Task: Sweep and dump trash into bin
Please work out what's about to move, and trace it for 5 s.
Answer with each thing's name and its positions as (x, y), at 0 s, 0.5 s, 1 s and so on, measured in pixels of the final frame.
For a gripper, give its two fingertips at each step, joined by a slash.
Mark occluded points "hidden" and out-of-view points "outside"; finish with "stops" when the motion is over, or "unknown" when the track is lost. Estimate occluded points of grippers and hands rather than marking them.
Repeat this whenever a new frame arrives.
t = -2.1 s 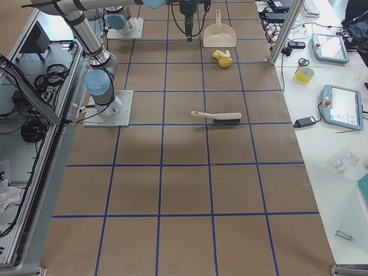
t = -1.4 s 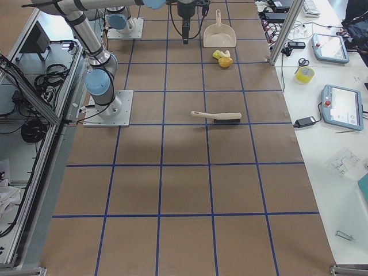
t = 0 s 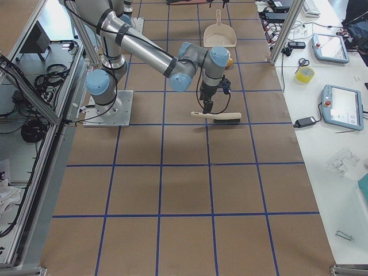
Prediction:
beige hand brush: (220, 117) (220, 117) (220, 117) (219, 117) (219, 117) (220, 112) (221, 106) (220, 87) (219, 78) (218, 72) (217, 65)
robot's left gripper: (223, 10)/(211, 10) (224, 14)/(212, 14) (223, 16)/(212, 16) (222, 19)/(211, 18) (220, 21)/(213, 20) (219, 21)/(215, 21) stops
robot's right gripper: (201, 101)/(204, 114) (198, 106)/(200, 119) (196, 109)/(198, 121) (194, 113)/(195, 121) (194, 116)/(195, 120) (195, 115)/(195, 119) (195, 103)/(196, 107) (195, 82)/(195, 85) (192, 65)/(192, 67) (192, 59)/(192, 60) (194, 58)/(194, 60)

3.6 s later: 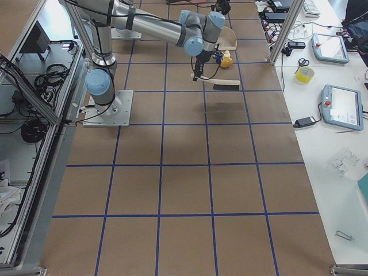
beige hand brush: (220, 83) (219, 77) (218, 70) (217, 64) (216, 59) (216, 54) (214, 48) (212, 41) (212, 36) (215, 39) (218, 42)
orange-yellow potato: (225, 62) (225, 62) (225, 61) (225, 60) (225, 56) (224, 51) (223, 47) (222, 43) (221, 40) stops
yellow sponge piece: (217, 55) (217, 55) (217, 55) (217, 55) (216, 52) (215, 49) (213, 47) (211, 44) (209, 42) stops
pale curved bread piece: (224, 54) (224, 54) (224, 54) (224, 54) (225, 51) (226, 47) (227, 44) (227, 41) (226, 38) stops
robot's right gripper: (194, 78)/(194, 81) (192, 63)/(192, 65) (192, 58)/(192, 60) (195, 59)/(195, 60) (196, 57)/(195, 59) (195, 53)/(195, 55) (194, 46)/(194, 48) (192, 35)/(192, 37) (190, 28)/(190, 31) (191, 26)/(190, 29) (192, 30)/(191, 32)

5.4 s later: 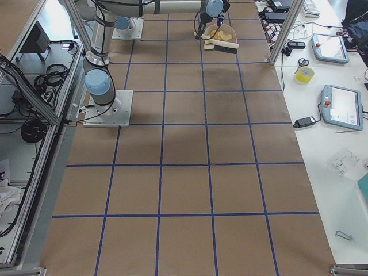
beige hand brush: (220, 45) (222, 66) (224, 86) (223, 102) (222, 112) (222, 114) (222, 115) (222, 116) stops
beige dustpan: (220, 36) (218, 24) (216, 13) hidden hidden hidden hidden hidden hidden hidden hidden
orange-yellow potato: (219, 38) (217, 26) (215, 16) hidden hidden hidden hidden hidden hidden hidden hidden
pale curved bread piece: (225, 36) (223, 25) (221, 15) hidden hidden hidden hidden hidden hidden hidden hidden
robot's left gripper: (219, 20)/(215, 20) (219, 15)/(215, 14) (217, 3)/(213, 3) outside outside outside outside outside outside outside outside
robot's right gripper: (198, 36)/(197, 39) (199, 54)/(198, 57) (198, 79)/(198, 83) (197, 103)/(198, 107) (196, 109)/(197, 113) (197, 110)/(197, 114) stops

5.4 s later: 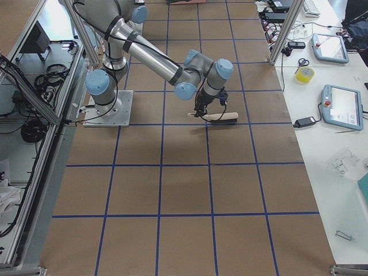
robot's right gripper: (195, 112)/(196, 117) (196, 111)/(196, 118) (199, 108)/(200, 116) (206, 86)/(208, 99) (208, 63)/(209, 77) (207, 37)/(206, 49) (200, 25)/(199, 37) (196, 27)/(195, 38) stops

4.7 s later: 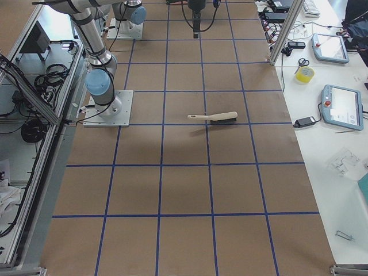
beige dustpan: hidden hidden (216, 6) (217, 16) (219, 27) (219, 32) (218, 33) stops
robot's left gripper: outside outside outside (220, 10)/(215, 10) (221, 15)/(217, 15) (221, 18)/(217, 18) (221, 19)/(217, 18) (220, 20)/(216, 19) (221, 20)/(216, 19) (223, 12)/(217, 12) (219, 3)/(213, 4)

